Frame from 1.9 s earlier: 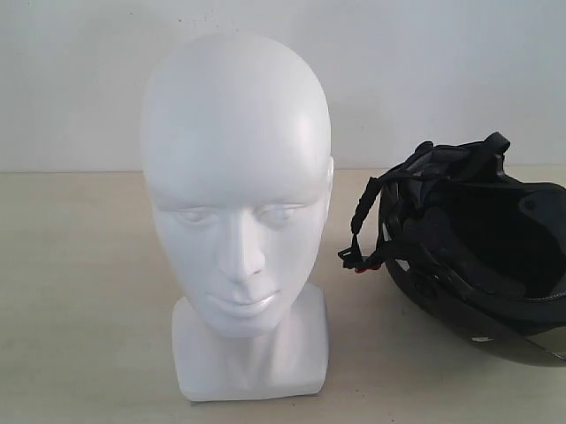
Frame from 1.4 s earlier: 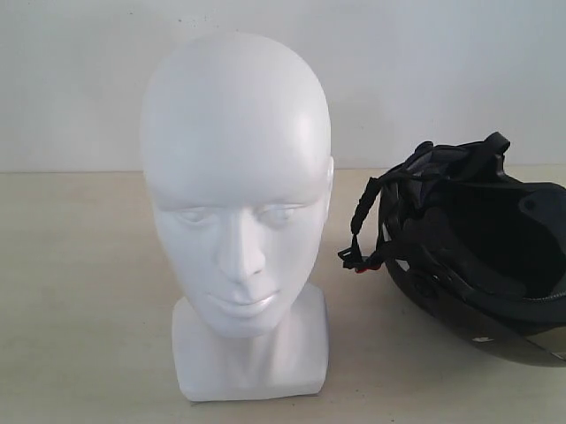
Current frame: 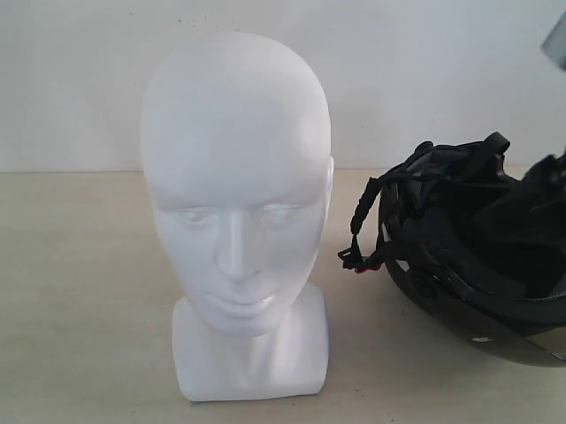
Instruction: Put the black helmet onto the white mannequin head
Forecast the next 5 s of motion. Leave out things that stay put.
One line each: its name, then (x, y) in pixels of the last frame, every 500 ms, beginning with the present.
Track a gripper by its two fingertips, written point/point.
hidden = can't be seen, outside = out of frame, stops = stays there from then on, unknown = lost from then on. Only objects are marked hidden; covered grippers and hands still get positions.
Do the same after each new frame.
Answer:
black helmet with visor: (490, 253) (490, 253) (490, 253) (493, 252) (496, 250) (491, 254) (462, 273) (443, 276) (434, 239) (462, 144) (483, 118)
robot's right gripper: (475, 226)/(524, 193) (430, 280)/(473, 247) (416, 296)/(455, 263) (416, 311)/(448, 284) (416, 298)/(438, 281) (403, 273)/(430, 265) (375, 240)/(401, 244) (362, 197)/(384, 207) (406, 134)/(424, 153) (468, 4)/(472, 39) outside/(502, 1)

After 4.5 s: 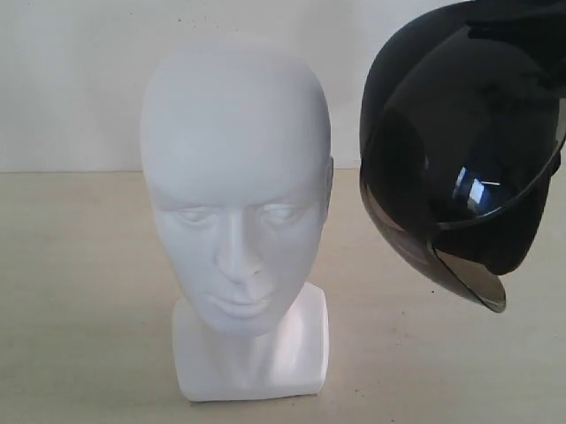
black helmet with visor: (462, 144) (483, 118) (553, 137) (502, 118) (451, 99) (456, 31) (451, 11) (444, 2) (386, 0) (331, 0) (307, 0)
robot's right gripper: (468, 4)/(472, 39) outside/(502, 1) outside outside/(536, 18) outside outside outside outside outside outside outside

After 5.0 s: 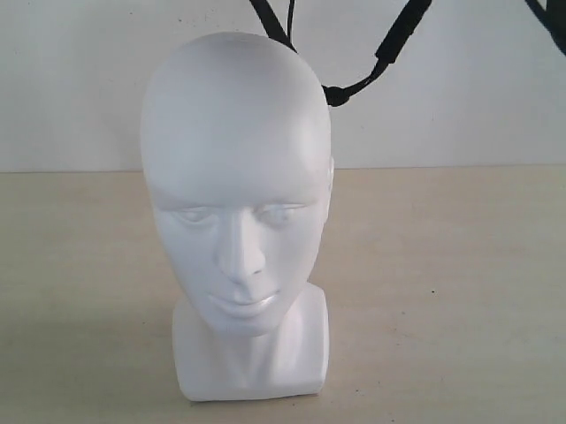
black helmet with visor: (305, 0) (243, 0) (182, 0) (154, 0) (151, 0) (159, 4) (160, 12) (161, 14) (167, 21) (181, 33) (194, 45)
robot's right gripper: outside outside outside outside outside outside outside outside outside outside outside/(326, 7)

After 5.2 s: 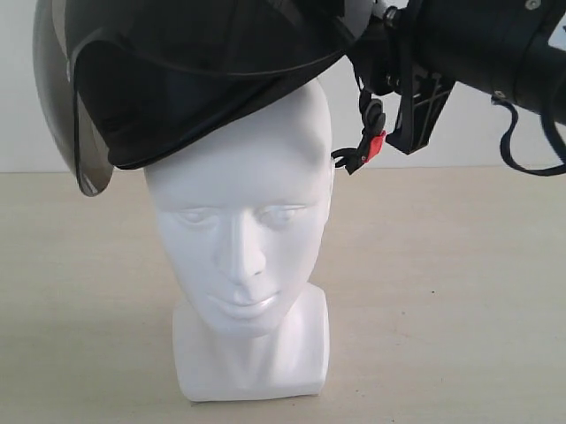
black helmet with visor: (199, 49) (199, 70) (200, 91) stops
robot's right gripper: outside/(331, 18) outside/(346, 75) (349, 117)/(349, 118) (374, 141)/(377, 144) (483, 167)/(548, 178) (532, 186)/(545, 185) (552, 169)/(553, 169) (543, 179)/(543, 179) (534, 179)/(535, 179) outside outside

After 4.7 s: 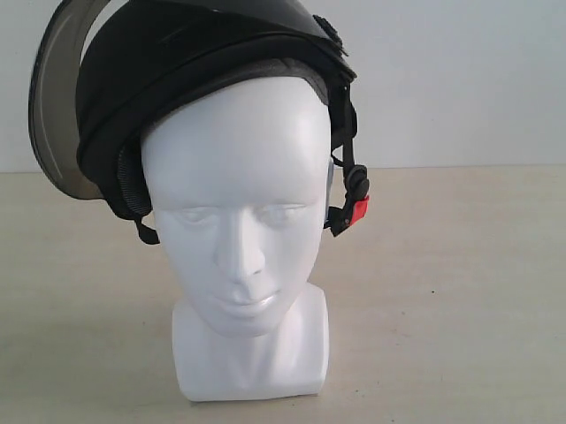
black helmet with visor: (200, 95) (200, 95) (200, 95) (200, 95) (205, 92) (213, 87) (221, 81) (232, 79) (239, 78) stops
robot's left gripper: outside outside outside (38, 138)/(42, 137) (146, 200)/(148, 199) (188, 196)/(190, 195) (193, 177)/(195, 176) (189, 114)/(191, 113) (179, 90)/(181, 89) (173, 87)/(174, 85) (171, 88)/(173, 87)
robot's right gripper: outside outside (492, 64)/(492, 65) (346, 167)/(346, 167) (310, 132)/(310, 132) (305, 133)/(305, 133) (295, 132)/(295, 133) (284, 104)/(284, 105) (254, 96)/(254, 96) (254, 76)/(255, 76) (268, 64)/(269, 64)

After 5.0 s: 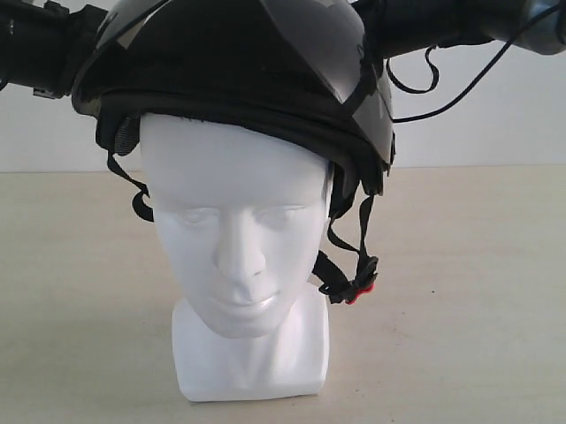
black helmet with visor: (240, 78) (240, 78) (240, 78) (240, 78) (238, 81) (237, 82) (236, 84) (237, 86) (239, 86) (238, 90) (234, 100)
robot's left gripper: (171, 88)/(173, 87) (172, 91)/(173, 89) (172, 91)/(173, 90) (172, 92)/(174, 91) (159, 56)/(161, 55) (116, 8)/(118, 7) (151, 9)/(153, 8) (172, 8)/(173, 7) outside outside outside
robot's right gripper: (268, 64)/(269, 64) (357, 48)/(367, 58) (378, 119)/(391, 131) (357, 5)/(358, 5) outside outside outside outside outside outside/(289, 0) outside

